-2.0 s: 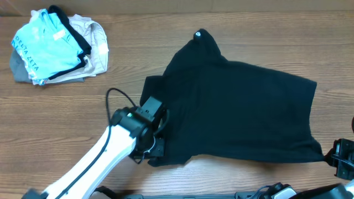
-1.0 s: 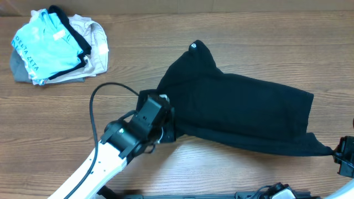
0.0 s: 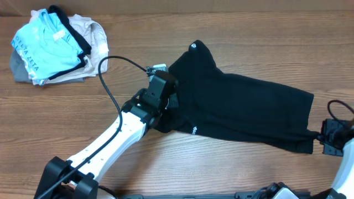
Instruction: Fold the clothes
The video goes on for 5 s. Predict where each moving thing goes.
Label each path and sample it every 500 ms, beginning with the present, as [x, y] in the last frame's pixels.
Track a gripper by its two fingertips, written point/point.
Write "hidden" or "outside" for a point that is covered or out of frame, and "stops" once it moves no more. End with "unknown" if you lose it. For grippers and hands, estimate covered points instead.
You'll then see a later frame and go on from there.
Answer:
robot's left gripper: [166, 89]/[169, 88] [147, 103]/[165, 101] [154, 103]/[173, 102] [153, 108]/[176, 108] [153, 108]/[177, 108] [153, 108]/[177, 108] [154, 111]/[177, 111] [173, 116]/[193, 120] [189, 125]/[208, 125] [187, 125]/[206, 122] [190, 120]/[206, 117]
robot's right gripper: [323, 136]/[323, 137] [308, 117]/[313, 145] [313, 109]/[319, 137] [305, 121]/[311, 147] [300, 126]/[305, 146] [304, 123]/[305, 129] [292, 97]/[299, 121] [292, 89]/[301, 114] [270, 96]/[283, 119] stops

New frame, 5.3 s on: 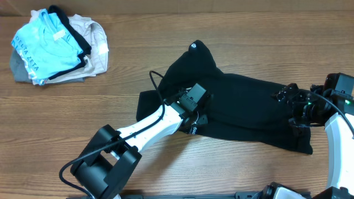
black T-shirt: [222, 103] [222, 103] [222, 103] [222, 103] [222, 103] [222, 103] [210, 104] [181, 106] [161, 108] [156, 109] [155, 109]
robot's left gripper: [193, 119]/[203, 116] [197, 109]/[197, 109] [202, 88]/[203, 88] [160, 101]/[185, 96] [151, 100]/[163, 97] [155, 113]/[165, 110] [144, 109]/[151, 105] [109, 116]/[115, 110] [84, 126]/[91, 117] [74, 123]/[87, 107] [117, 117]/[142, 108]
robot's right gripper: [270, 96]/[283, 119] [270, 96]/[283, 119] [270, 95]/[283, 118] [270, 95]/[283, 118] [270, 95]/[283, 118] [270, 95]/[283, 118] [270, 95]/[283, 118] [270, 95]/[283, 118] [257, 90]/[272, 111] [236, 92]/[253, 109] [215, 106]/[231, 122]

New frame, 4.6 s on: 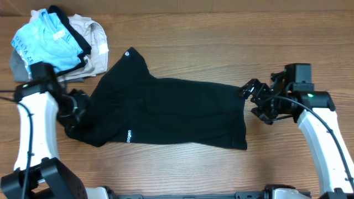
robot's left gripper: [82, 122]/[95, 107] [118, 117]/[144, 109] [115, 117]/[142, 108] [115, 116]/[142, 108] [115, 116]/[142, 107] [115, 116]/[142, 107] [116, 113]/[143, 104] [128, 110]/[150, 102] [134, 107]/[156, 100] [134, 105]/[147, 100] [137, 106]/[143, 104]
robot's right gripper: [234, 94]/[250, 111] [211, 105]/[228, 121] [208, 109]/[222, 125] [210, 111]/[221, 125] [214, 114]/[216, 118] [214, 110]/[214, 110] [211, 100]/[222, 114] [222, 93]/[239, 111] stops

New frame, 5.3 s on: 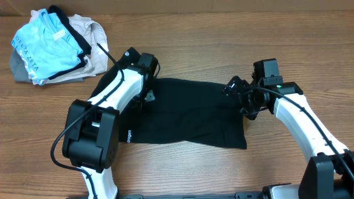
black T-shirt: [155, 109] [156, 108] [156, 107] [156, 107] [160, 105] [166, 103] [176, 101] stops
robot's left gripper: [136, 103]/[136, 103] [129, 91]/[140, 87] [111, 100]/[136, 94] [101, 107]/[126, 99] [101, 108]/[126, 100] [101, 108]/[126, 100] [101, 104]/[126, 96] [136, 99]/[157, 98] [159, 113]/[164, 113] [157, 121]/[157, 121] [136, 112]/[137, 112]
robot's right gripper: [221, 92]/[239, 109] [222, 92]/[239, 109] [224, 92]/[243, 109] [232, 98]/[233, 98] [236, 100]/[238, 101] [251, 87]/[251, 88] [281, 62]/[281, 63] [266, 91]/[267, 91] [253, 119]/[253, 119] [250, 127]/[252, 129] [255, 127]/[257, 129]

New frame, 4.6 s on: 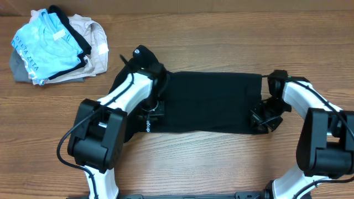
robot's left gripper: [152, 120]/[153, 120] [135, 113]/[136, 113] [126, 117]/[128, 117] [112, 79]/[139, 72] [123, 40]/[145, 36] [130, 51]/[149, 49] [129, 52]/[147, 50] [129, 50]/[147, 49] [130, 54]/[147, 53] [137, 54]/[141, 53] [138, 55]/[139, 54]
robot's right gripper: [251, 127]/[253, 129] [256, 127]/[258, 129] [278, 121]/[280, 122] [276, 76]/[293, 97] [265, 74]/[283, 93] [250, 76]/[271, 90] [252, 76]/[273, 91] [252, 76]/[273, 90] [252, 74]/[273, 88] [255, 67]/[275, 80] [244, 69]/[264, 80]

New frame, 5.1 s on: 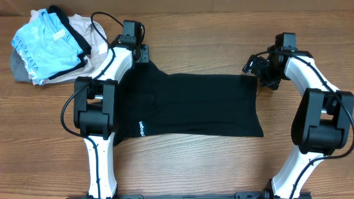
black T-shirt: [173, 103] [173, 103] [173, 103] [173, 103] [174, 104] [176, 107] [178, 111] [178, 115] stops
robot's left gripper: [138, 55]/[139, 55] [138, 55]/[138, 55] [138, 55]/[138, 55] [138, 55]/[138, 55] [136, 58]/[136, 58] [126, 67]/[126, 67] [118, 87]/[118, 87] [115, 97]/[115, 97] [115, 116]/[116, 116] [108, 120]/[121, 119] [99, 119]/[118, 118]
robot's right gripper: [243, 71]/[262, 82] [248, 76]/[256, 81] [248, 78]/[257, 83] [249, 81]/[251, 82] [256, 84]/[257, 84] [259, 84]/[259, 84] [262, 88]/[262, 88] [263, 96]/[263, 96] [263, 102]/[265, 103] [262, 103]/[274, 110] [261, 100]/[276, 109]

